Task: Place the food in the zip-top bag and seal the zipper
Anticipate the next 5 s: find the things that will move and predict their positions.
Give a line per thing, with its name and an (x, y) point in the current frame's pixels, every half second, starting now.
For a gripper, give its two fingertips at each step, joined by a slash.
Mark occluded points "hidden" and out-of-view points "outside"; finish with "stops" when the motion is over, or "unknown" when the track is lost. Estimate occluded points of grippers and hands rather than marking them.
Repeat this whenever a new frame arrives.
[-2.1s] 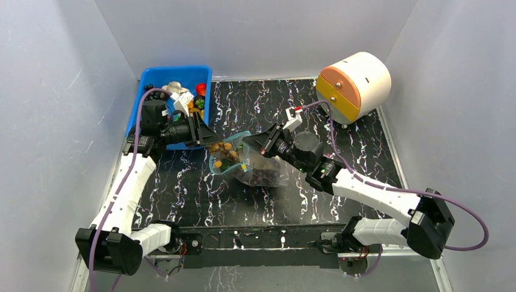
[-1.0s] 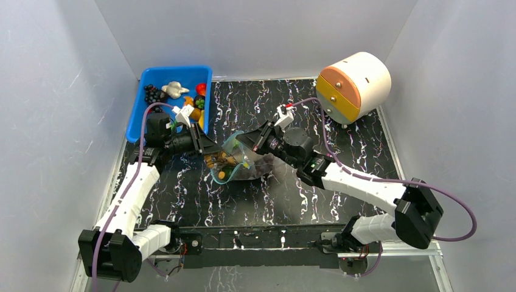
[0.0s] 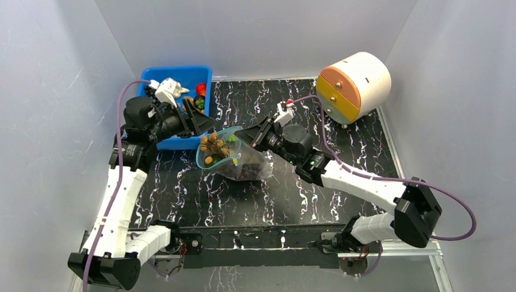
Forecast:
clear zip-top bag: (235, 155) (243, 151) (243, 151) (243, 154) (243, 155) (242, 155) (238, 153) (233, 151) (233, 144) stops
bunch of small orange fruits: (214, 148) (221, 142) (222, 144) (222, 143) (222, 143) (223, 143) (227, 142) (230, 141) (236, 133) stops
green lettuce: (227, 153) (234, 149) (235, 149) (235, 150) (235, 150) (234, 151) (231, 151) (228, 151) (227, 139) stops
dark purple grapes: (251, 170) (259, 167) (260, 167) (258, 172) (257, 173) (255, 174) (248, 175) (240, 177) (236, 169) (237, 169) (229, 163)
robot's left gripper: (207, 123)/(216, 122) (202, 146)/(203, 146) (210, 155)/(213, 154) (204, 156)/(213, 153) (203, 156)/(220, 150) (213, 158)/(214, 157) (220, 153)/(220, 153) (221, 138)/(221, 138) (221, 130)/(221, 130) (220, 125)/(220, 125) (227, 128)/(227, 128)

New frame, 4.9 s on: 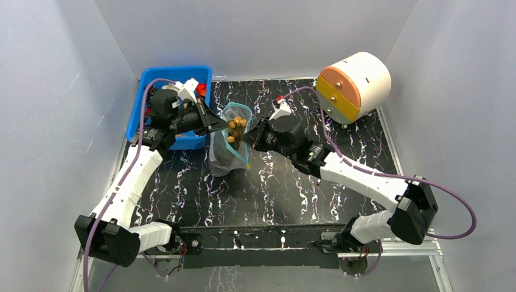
clear zip-top bag: (231, 140) (234, 141) (238, 143) (243, 146) (239, 158) (237, 162) (237, 166) (237, 170) (237, 173) stops
bunch of small orange fruits: (236, 131) (240, 132) (244, 133) (251, 135) (240, 147) (234, 149) (234, 150) (235, 152) (232, 153) hidden hidden
green lettuce: (227, 138) (230, 137) (233, 136) (236, 142) (231, 161) (228, 167) (229, 169) stops
dark purple grapes: (228, 163) (233, 166) (237, 168) (247, 173) (257, 178) (260, 179) (259, 182) (257, 184) stops
robot's left gripper: (229, 125)/(229, 125) (228, 130)/(228, 130) (229, 128)/(229, 128) (228, 127)/(228, 127) (216, 113)/(228, 126) (235, 122)/(235, 147) (251, 140)/(246, 166) (252, 153)/(249, 168) (250, 139)/(247, 164) (251, 143)/(247, 164) (248, 160)/(248, 160)
robot's right gripper: (242, 137)/(242, 137) (241, 144)/(247, 144) (243, 166)/(254, 163) (253, 162)/(253, 162) (253, 158)/(254, 158) (253, 157)/(254, 157) (252, 159)/(252, 159) (250, 158)/(250, 158) (248, 163)/(248, 162) (247, 165)/(247, 165) (249, 162)/(249, 162)

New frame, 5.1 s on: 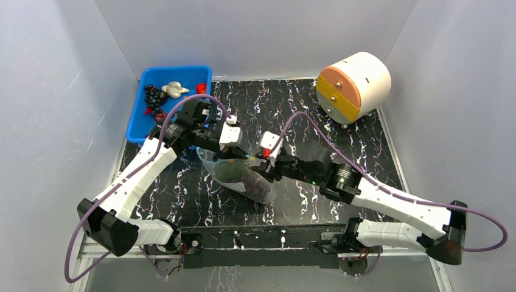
robot's left gripper: (248, 158)/(248, 158) (249, 158)/(249, 158) (249, 160)/(249, 160) (249, 161)/(249, 161) (248, 146)/(245, 167) (250, 154)/(247, 164) (250, 159)/(249, 162) (251, 158)/(249, 164) (250, 163)/(250, 163) (249, 160)/(249, 160) (249, 159)/(249, 159)
robot's right gripper: (251, 166)/(254, 157) (249, 170)/(257, 154) (252, 165)/(255, 158) (250, 164)/(251, 162) (248, 165)/(248, 165) (248, 167)/(248, 167) (247, 167)/(247, 167) (247, 168)/(247, 168) (247, 168)/(247, 168) (245, 165)/(246, 162) (251, 160)/(251, 160)

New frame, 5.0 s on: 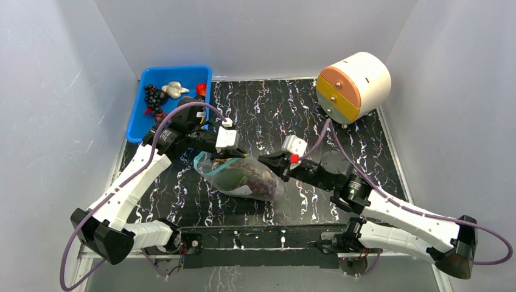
bunch of small orange fruits: (228, 161) (228, 162) (228, 162) (233, 163) (233, 163) (232, 161) (233, 164) (236, 167) stops
dark purple grapes: (262, 184) (260, 185) (260, 185) (269, 187) (271, 189) (272, 190) (271, 190) (272, 191) (271, 191) stops
robot's left gripper: (246, 156)/(246, 156) (247, 157)/(247, 157) (247, 157)/(247, 157) (249, 156)/(249, 156) (249, 159)/(249, 159) (248, 154)/(246, 167) stops
robot's right gripper: (258, 158)/(258, 158) (250, 167)/(254, 157) (248, 162)/(248, 162) (255, 161)/(255, 161) (249, 166)/(251, 160) (246, 164)/(246, 164) (247, 166)/(247, 166) (252, 166)/(252, 166) (260, 167)/(260, 167) (249, 167)/(252, 160) (248, 163)/(248, 163)

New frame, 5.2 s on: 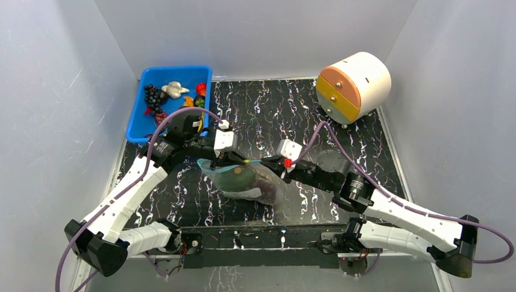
clear zip-top bag: (244, 181) (245, 178) (245, 177) (241, 175) (242, 178) (247, 180) (254, 178) (264, 169) (267, 169) (264, 173) (255, 174)
bunch of small orange fruits: (238, 169) (240, 167) (239, 166) (236, 165) (237, 166) (240, 168) (246, 166) (259, 158) (263, 158) (261, 162) (251, 162)
green lettuce: (236, 181) (240, 177) (240, 177) (236, 175) (237, 178) (241, 180) (249, 178) (260, 173) (263, 172) (261, 177) (250, 176)
dark purple grapes: (266, 189) (266, 185) (262, 185) (256, 183) (258, 186) (264, 186) (272, 186) (280, 177) (283, 176) (282, 182) (274, 184)
robot's left gripper: (245, 162)/(245, 162) (244, 160)/(244, 160) (243, 158)/(243, 158) (241, 157)/(241, 157) (243, 160)/(243, 160) (244, 161)/(244, 161) (243, 159)/(243, 159) (244, 156)/(244, 156) (236, 155)/(236, 155) (230, 159)/(230, 159) (207, 125)/(224, 149)
robot's right gripper: (261, 160)/(261, 160) (275, 160)/(275, 160) (282, 159)/(282, 159) (264, 163)/(270, 151) (248, 171)/(251, 159) (254, 164)/(254, 164) (265, 160)/(265, 160) (281, 152)/(281, 152) (285, 153)/(285, 153) (280, 162)/(280, 162) (263, 164)/(263, 164)

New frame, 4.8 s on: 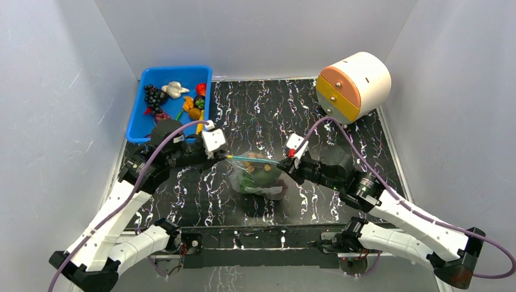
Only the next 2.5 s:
clear zip-top bag: (258, 175) (252, 173) (258, 158) (267, 146) stops
bunch of small orange fruits: (256, 163) (244, 160) (252, 135) hidden hidden hidden
green lettuce: (253, 178) (246, 172) (251, 162) (259, 145) stops
dark purple grapes: (276, 187) (271, 181) (273, 171) (280, 155) stops
robot's left gripper: (226, 153)/(227, 156) (204, 121)/(223, 144) (201, 119)/(223, 136) (198, 125)/(222, 134) (195, 125)/(219, 124) (199, 131)/(222, 131)
robot's right gripper: (277, 164)/(277, 164) (259, 156)/(259, 156) (269, 128)/(269, 128) (265, 120)/(277, 111) (280, 117)/(302, 114) (299, 126)/(320, 128)

